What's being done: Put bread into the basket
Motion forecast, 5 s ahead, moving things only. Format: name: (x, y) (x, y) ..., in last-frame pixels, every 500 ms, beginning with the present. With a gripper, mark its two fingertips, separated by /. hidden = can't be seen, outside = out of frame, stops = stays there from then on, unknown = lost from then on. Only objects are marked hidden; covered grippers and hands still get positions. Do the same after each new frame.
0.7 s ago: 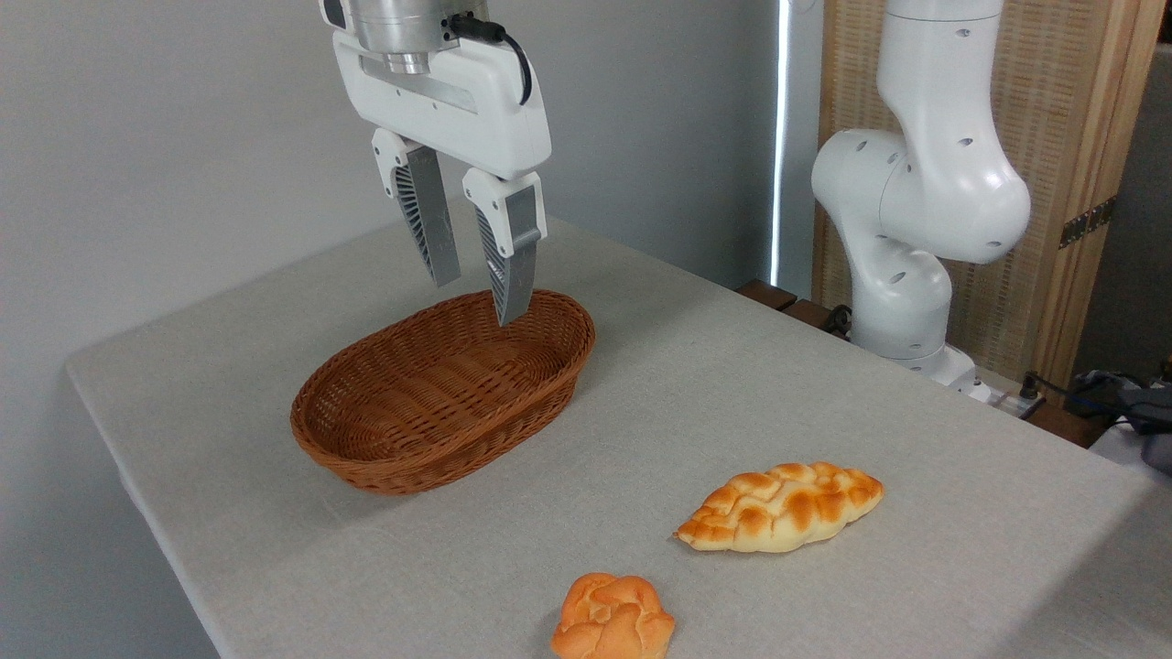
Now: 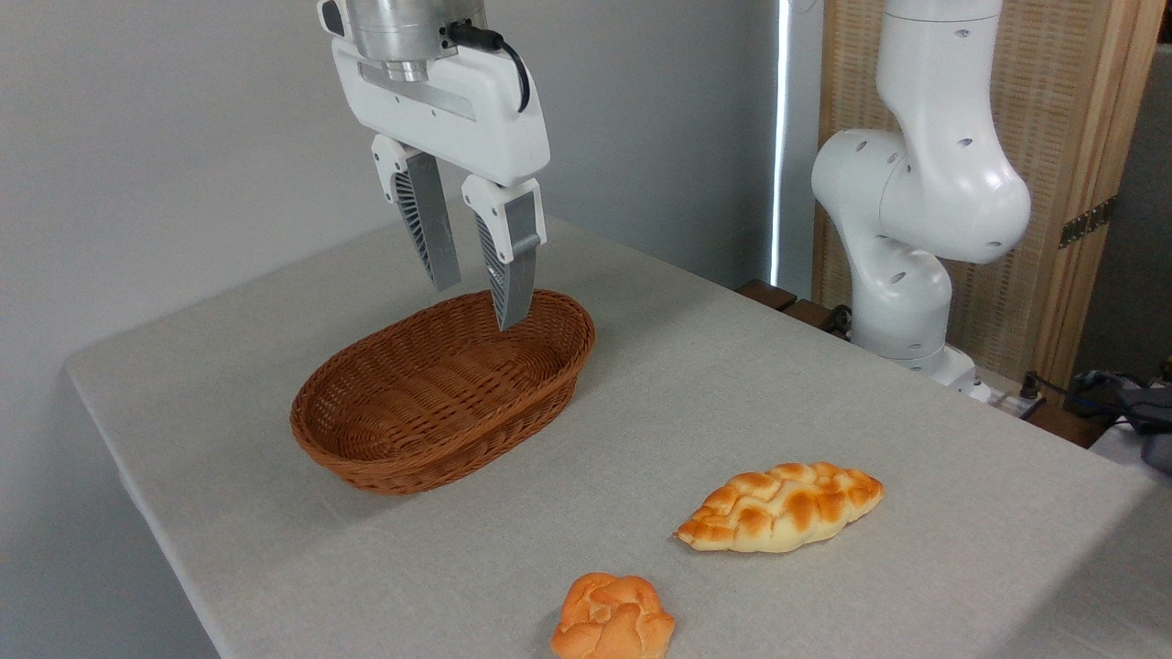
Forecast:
long braided golden bread: (780, 507) (780, 507) (780, 507) (780, 507) (780, 507) (780, 507) (780, 507) (780, 507) (779, 507) (775, 506) (743, 488)
robot gripper: (449, 286)/(513, 326) (451, 286)/(513, 326) (477, 280)/(539, 320) (538, 265)/(606, 306) (678, 284)/(749, 337) (771, 406)/(831, 470) (780, 438)/(837, 505) (777, 463)/(830, 524) (771, 479)/(819, 534) (768, 485)/(805, 527) (743, 475)/(770, 499)

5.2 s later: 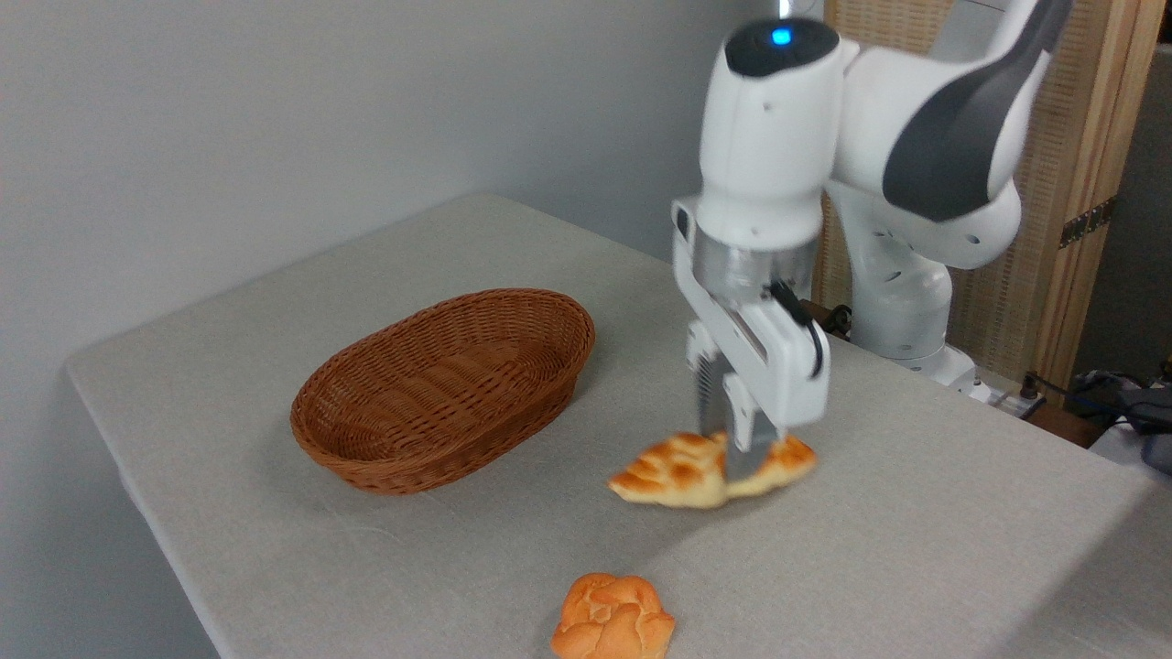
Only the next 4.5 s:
long braided golden bread: (712, 470) (496, 313) (460, 346) (453, 376) (466, 404) (472, 412) stops
robot gripper: (716, 456)/(742, 480) (500, 297)/(533, 317) (457, 328)/(487, 345) (438, 341)/(472, 362) (436, 342)/(477, 370) (437, 335)/(486, 363) (443, 324)/(506, 353) (468, 305)/(539, 339) (464, 291)/(531, 332) (444, 292)/(508, 336)

